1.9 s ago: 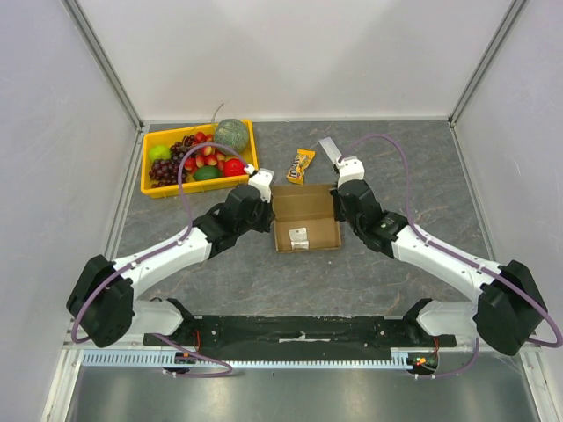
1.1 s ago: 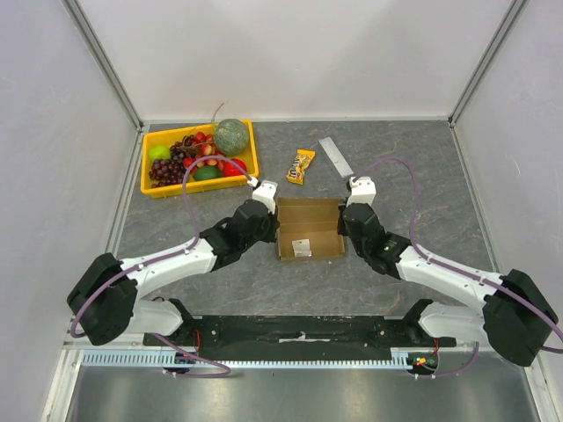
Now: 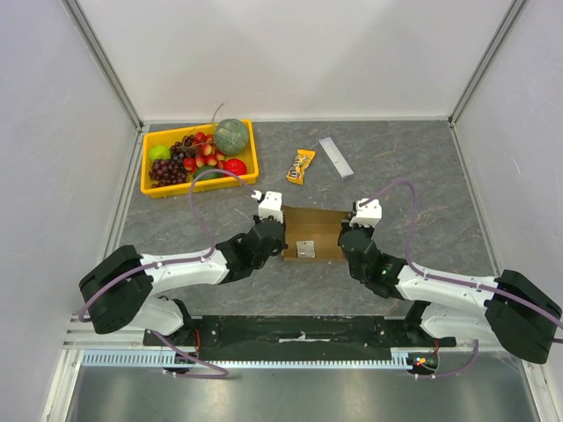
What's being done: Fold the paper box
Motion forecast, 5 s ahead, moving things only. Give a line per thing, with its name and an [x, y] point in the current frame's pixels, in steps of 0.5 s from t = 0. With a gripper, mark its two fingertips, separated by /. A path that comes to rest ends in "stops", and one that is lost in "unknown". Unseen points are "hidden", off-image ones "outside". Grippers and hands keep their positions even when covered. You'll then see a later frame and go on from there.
brown cardboard box: [314, 234] [316, 233] [317, 239] [317, 245] [316, 244] [315, 244] [314, 244] [313, 243] stops
robot's left gripper: [284, 225]/[284, 225] [288, 223]/[288, 223] [291, 228]/[292, 228] [290, 242]/[295, 243] [281, 253]/[292, 254] [275, 259]/[285, 262] [257, 241]/[262, 241] [260, 227]/[263, 227] [276, 222]/[278, 222] [281, 228]/[282, 228] [273, 239]/[273, 239]
robot's right gripper: [346, 218]/[346, 218] [348, 219]/[348, 219] [350, 223]/[350, 223] [350, 228]/[350, 228] [350, 232]/[350, 232] [351, 233]/[351, 233] [347, 228]/[347, 228] [348, 229]/[348, 229] [344, 230]/[344, 230] stops

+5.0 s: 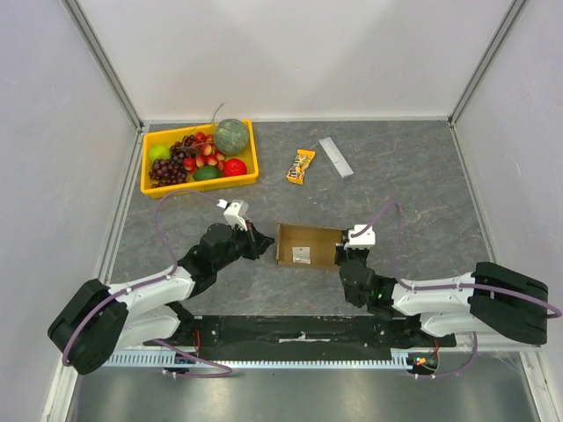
brown cardboard box: [310, 246] [306, 250] [304, 251] [302, 252] [301, 252] stops
robot's left gripper: [273, 239]/[273, 239] [270, 241]/[270, 241] [262, 240]/[262, 240] [259, 248]/[259, 248] [257, 249]/[257, 249] [252, 248]/[252, 248] [242, 234]/[242, 234] [278, 204]/[278, 204] [291, 211]/[291, 211] [280, 233]/[280, 233] [279, 240]/[279, 240]
robot's right gripper: [343, 231]/[343, 231] [337, 234]/[337, 234] [337, 237]/[337, 237] [335, 245]/[335, 245] [324, 252]/[343, 247] [315, 264]/[336, 254] [311, 262]/[327, 250] [331, 242]/[337, 240] [346, 250]/[347, 250] [346, 270]/[347, 270] [339, 276]/[340, 275]

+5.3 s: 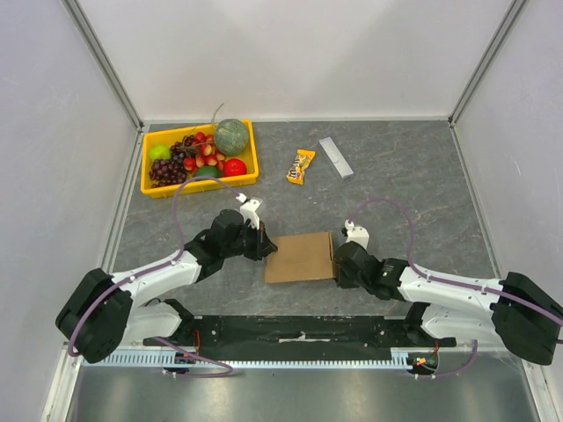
brown cardboard box: [300, 258] [301, 256] [303, 258] [302, 258] [301, 259] [300, 259] [301, 259] [301, 259] [302, 258] [304, 249] [303, 242]
robot's left gripper: [276, 248]/[276, 248] [276, 249]/[276, 249] [276, 246]/[276, 246] [273, 252]/[273, 252] [274, 251]/[274, 251] [267, 256]/[267, 256] [257, 257]/[257, 257] [265, 263]/[265, 263] [267, 260]/[267, 260] [272, 246]/[272, 246] [266, 237]/[266, 237]
robot's right gripper: [335, 276]/[336, 276] [339, 270]/[339, 270] [359, 255]/[361, 255] [331, 256]/[331, 256] [325, 262]/[325, 262] [320, 260]/[320, 260] [348, 239]/[348, 239] [336, 242]/[336, 242] [332, 248]/[332, 248] [337, 247]/[337, 247] [339, 235]/[342, 234]

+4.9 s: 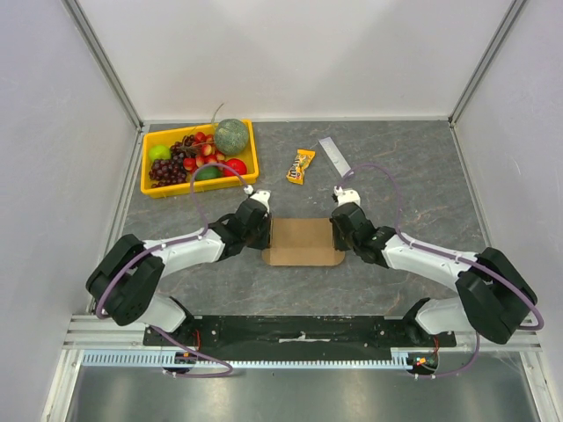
robot's left gripper: [269, 239]/[269, 239] [259, 228]/[259, 228] [279, 237]/[279, 237] [281, 239]/[281, 239] [282, 239]/[282, 239] [253, 222]/[270, 224] [251, 252]/[273, 258] [255, 253]/[276, 259] [260, 251]/[280, 257] [265, 255]/[282, 260] [270, 255]/[283, 259]
robot's right gripper: [337, 237]/[337, 237] [344, 229]/[347, 228] [327, 237]/[327, 237] [322, 238]/[322, 238] [322, 238]/[324, 237] [331, 237]/[350, 231] [328, 259]/[348, 254] [324, 262]/[343, 256] [322, 261]/[339, 256] [320, 262]/[335, 258] [321, 262]/[333, 259]

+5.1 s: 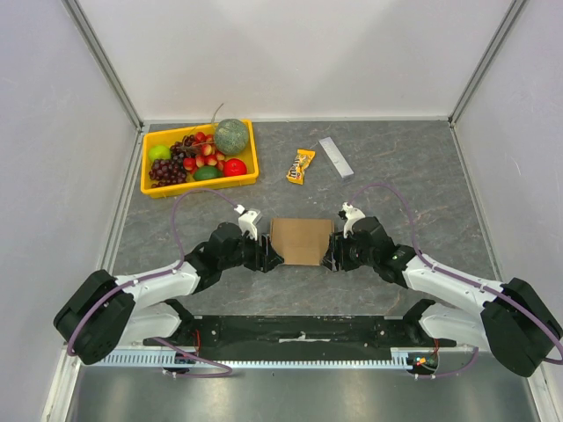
brown cardboard box: [302, 242] [302, 242] [302, 243] [304, 243] [303, 243] [303, 242] [303, 241] [303, 240] [300, 248] [298, 250] [300, 253]
robot's left gripper: [271, 255]/[283, 259] [271, 256]/[282, 260] [271, 258]/[281, 262] [270, 256]/[281, 260] [270, 257]/[281, 261] [269, 256]/[280, 260] [267, 249]/[280, 252] [256, 236]/[272, 239] [257, 241]/[266, 243] [263, 251]/[264, 252] [268, 253]/[268, 253]
robot's right gripper: [321, 262]/[333, 259] [322, 262]/[332, 260] [323, 262]/[334, 260] [330, 259]/[338, 257] [330, 260]/[334, 259] [328, 246]/[333, 244] [314, 218]/[315, 217] [323, 211]/[324, 211] [331, 241]/[331, 241] [331, 243]/[331, 243] [320, 241]/[320, 241]

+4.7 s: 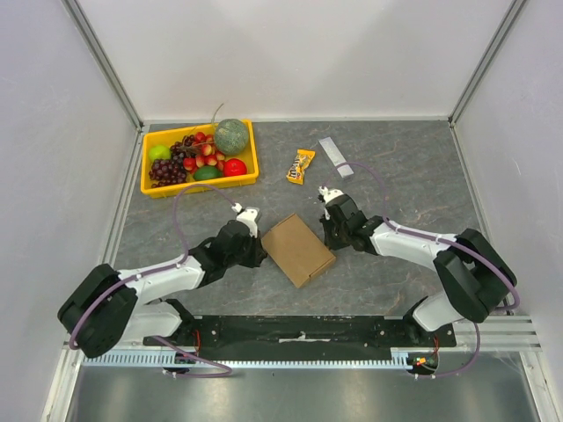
brown cardboard box: [298, 251] [302, 255] [305, 259] [308, 259] [308, 259] [305, 260] [299, 260] [302, 260] stops
robot's left gripper: [265, 254]/[265, 254] [272, 254]/[272, 254] [281, 255]/[281, 255] [284, 253]/[284, 253] [272, 242]/[272, 242] [286, 235]/[286, 235] [287, 233]/[287, 233] [267, 256]/[267, 256] [284, 261]/[284, 261] [285, 256]/[285, 256] [273, 272]/[273, 272]
robot's right gripper: [327, 242]/[327, 242] [317, 242]/[317, 242] [317, 248]/[317, 248] [321, 249]/[321, 249] [329, 241]/[329, 241] [320, 242]/[320, 242] [322, 243]/[322, 243] [343, 260]/[343, 260] [326, 267]/[326, 267] [318, 265]/[318, 265] [340, 277]/[340, 277]

